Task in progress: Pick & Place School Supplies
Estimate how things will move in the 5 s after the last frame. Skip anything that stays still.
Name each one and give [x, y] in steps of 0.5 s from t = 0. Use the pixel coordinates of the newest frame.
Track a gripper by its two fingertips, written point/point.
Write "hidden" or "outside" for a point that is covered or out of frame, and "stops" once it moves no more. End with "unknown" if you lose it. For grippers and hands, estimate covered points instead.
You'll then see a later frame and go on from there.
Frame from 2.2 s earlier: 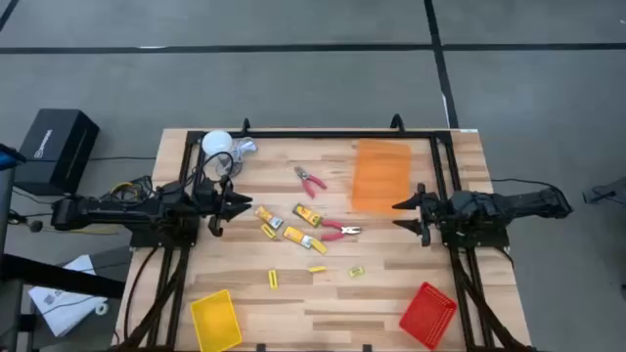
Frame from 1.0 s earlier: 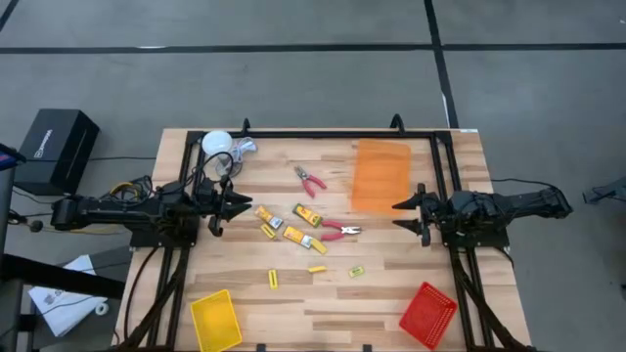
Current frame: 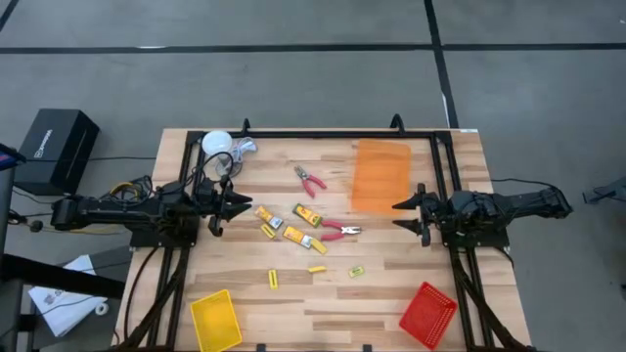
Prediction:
robot's left gripper: [254, 201]/[253, 206] [254, 201]/[253, 206] [252, 199]/[251, 204] [225, 183]/[222, 188] [217, 180]/[211, 184] [216, 173]/[211, 177] [217, 170]/[212, 173] [266, 191]/[265, 194] [295, 220]/[294, 226] [273, 217]/[271, 233] [261, 207]/[258, 223]
robot's right gripper: [392, 220]/[392, 207] [392, 220]/[392, 207] [392, 220]/[392, 207] [392, 220]/[392, 207] [392, 219]/[392, 206] [410, 200]/[406, 186] [425, 190]/[418, 177] [430, 161]/[424, 155] [429, 153]/[425, 146] [424, 154]/[420, 148] [424, 153]/[420, 147]

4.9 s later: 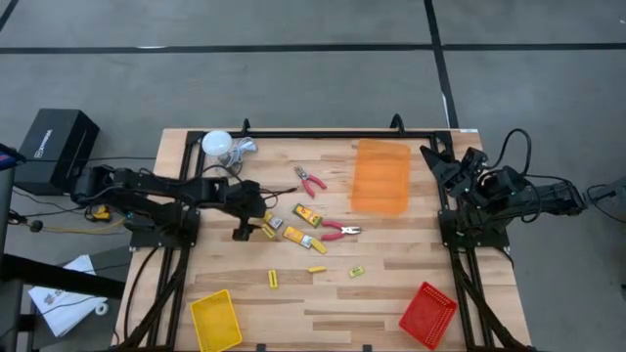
yellow glue tube with barcode end: [269, 217] [269, 217] [271, 217] [276, 217] [280, 219] [282, 220] [281, 220] [282, 220] [284, 221] [286, 219] [290, 200]
robot's left gripper: [265, 209]/[262, 226] [260, 199]/[257, 213] [267, 204]/[261, 217] [273, 205]/[267, 218] [280, 206]/[273, 219] [286, 200]/[279, 213] [283, 199]/[291, 206] [276, 215]/[287, 219] [282, 219]/[293, 223] [284, 218]/[288, 220] [289, 200]/[291, 201]

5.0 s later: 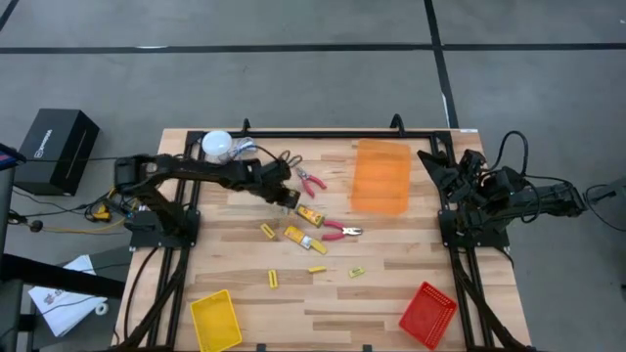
yellow glue tube with barcode end: [290, 200] [317, 169] [357, 163] [376, 169] [379, 175] [379, 179] stops
yellow glue tube with green end: [310, 215] [310, 215] [310, 215] [310, 215] [310, 215] [310, 215] [310, 215] [310, 215] [310, 215] [308, 215] [319, 206]
robot's left gripper: [289, 200]/[291, 201] [316, 165]/[317, 165] [363, 158]/[365, 159] [378, 169]/[380, 170] [380, 162]/[385, 166] [360, 167]/[361, 177] [329, 190]/[325, 202] [315, 205]/[310, 218] [312, 206]/[307, 219] [307, 210]/[303, 222] [311, 209]/[310, 212]

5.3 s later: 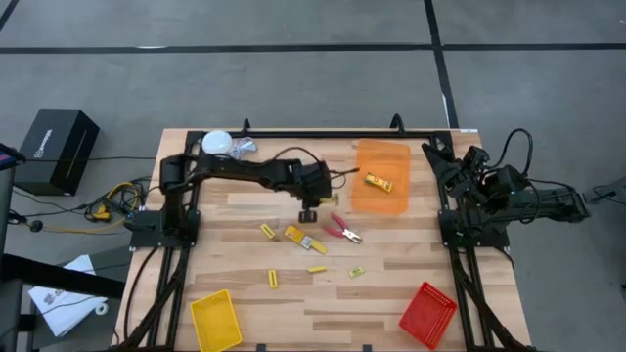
yellow glue tube with green end: [326, 200] [348, 157] [378, 168] [386, 176] [381, 191] stops
yellow glue tube with barcode end: [298, 237] [298, 237] [298, 237] [298, 237] [298, 237] [298, 237] [298, 237] [298, 237] [300, 234] [306, 224] [316, 212]
robot's left gripper: [322, 198]/[322, 200] [343, 161]/[343, 163] [375, 170]/[375, 172] [382, 167]/[384, 176] [370, 170]/[370, 180] [327, 205]/[325, 215] [308, 231]/[303, 243] [304, 232]/[299, 245] [302, 236]/[299, 246] [305, 232]/[304, 236] [317, 210]/[317, 214]

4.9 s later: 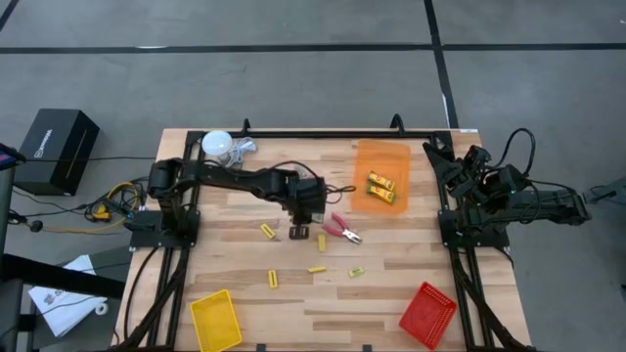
yellow glue tube with barcode end: [310, 216] [341, 192] [361, 182] [369, 181] [377, 179] [371, 188] [367, 192] stops
robot's left gripper: [312, 215]/[312, 219] [347, 187]/[347, 191] [364, 182]/[365, 185] [374, 172]/[375, 176] [382, 174]/[383, 178] [383, 174]/[385, 183] [385, 160]/[387, 171] [338, 164]/[339, 175] [307, 187]/[305, 197] [312, 187]/[307, 197] [312, 187]/[308, 196]

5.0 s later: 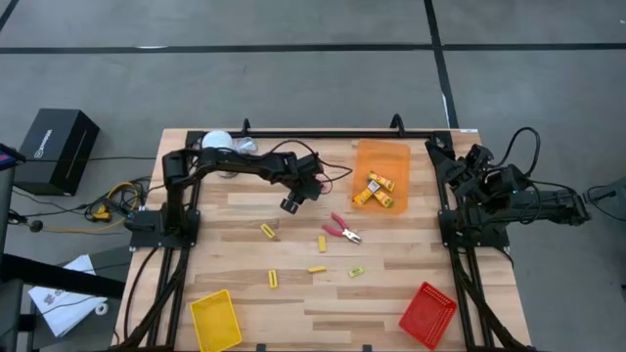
pink-handled pliers: [310, 181] [310, 181] hidden hidden hidden [237, 245] hidden hidden hidden hidden hidden
robot's left gripper: [312, 187]/[308, 196] [314, 183]/[309, 192] [311, 189]/[307, 197] [309, 184]/[309, 185] [295, 170]/[297, 170] [263, 235]/[263, 236] [236, 281]/[236, 283] [195, 317]/[193, 319] [190, 330]/[189, 331] [207, 332]/[205, 334] [214, 341]/[212, 343]
robot's right gripper: [430, 150]/[425, 142] [430, 149]/[425, 142] [430, 149]/[425, 142] [430, 148]/[425, 141] [429, 150]/[424, 143] [427, 156]/[420, 149] [421, 156]/[414, 151] [409, 157]/[403, 153] [403, 159]/[398, 155] stops

